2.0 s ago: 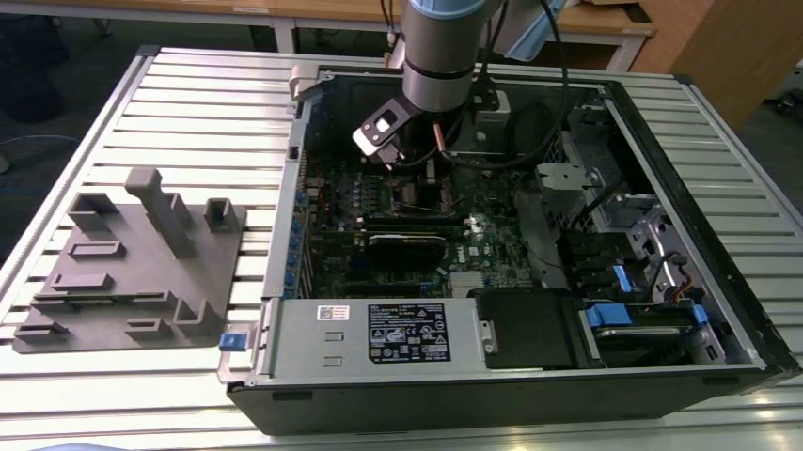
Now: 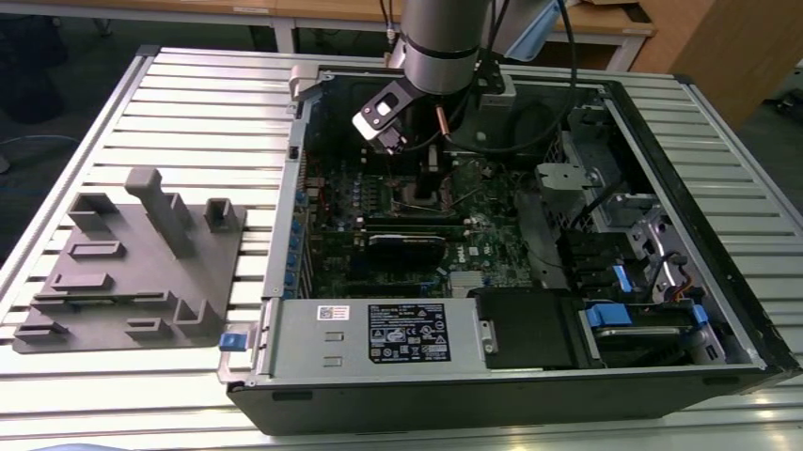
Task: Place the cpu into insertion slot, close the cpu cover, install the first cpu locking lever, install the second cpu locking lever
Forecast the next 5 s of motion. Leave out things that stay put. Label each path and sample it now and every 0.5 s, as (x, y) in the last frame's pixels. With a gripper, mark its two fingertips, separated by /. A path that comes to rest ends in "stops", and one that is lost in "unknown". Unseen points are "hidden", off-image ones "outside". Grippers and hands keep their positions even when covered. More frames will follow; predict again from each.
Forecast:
gripper: (423, 200)/(422, 174) (423, 196)/(422, 181) (423, 192)/(422, 186) (422, 189)/(422, 188) (422, 189)/(422, 189) stops

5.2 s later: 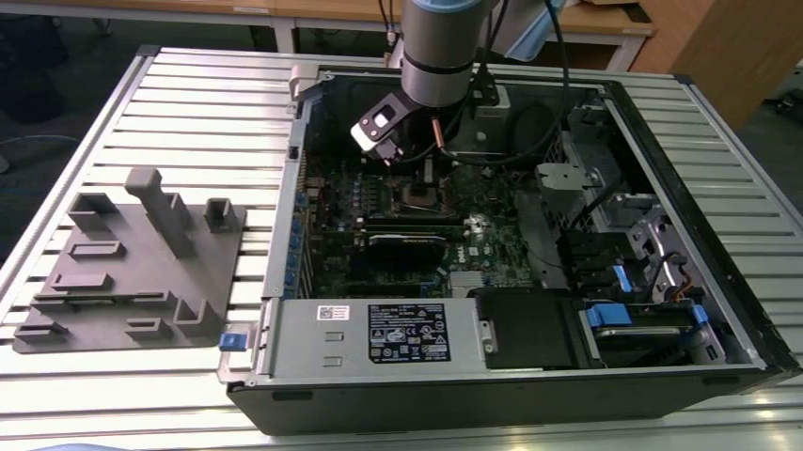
gripper: (419, 195)/(419, 195) (419, 195)/(419, 195) (420, 194)/(420, 194) (420, 189)/(420, 189) (421, 185)/(421, 185) (421, 183)/(421, 183) (421, 183)/(421, 183) (421, 183)/(421, 182) (422, 180)/(422, 180) (422, 176)/(422, 176) (423, 173)/(423, 173)

